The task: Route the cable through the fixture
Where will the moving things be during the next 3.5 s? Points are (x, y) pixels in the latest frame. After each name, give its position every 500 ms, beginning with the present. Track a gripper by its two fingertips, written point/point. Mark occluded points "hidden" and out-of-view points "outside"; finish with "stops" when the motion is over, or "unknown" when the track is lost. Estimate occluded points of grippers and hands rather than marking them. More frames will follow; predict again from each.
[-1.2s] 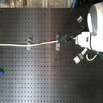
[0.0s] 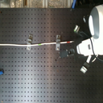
white cable with red and green marks: (48, 43) (48, 44) (48, 44) (48, 44) (47, 44) (46, 43) (44, 44) (42, 44)
robot's right gripper: (88, 47)/(89, 47) (88, 47)/(89, 47) (90, 48)/(91, 47) (90, 47)/(91, 46) (88, 46)/(89, 45) (87, 45)/(87, 44) (84, 44)/(84, 43) (79, 45)/(79, 44)

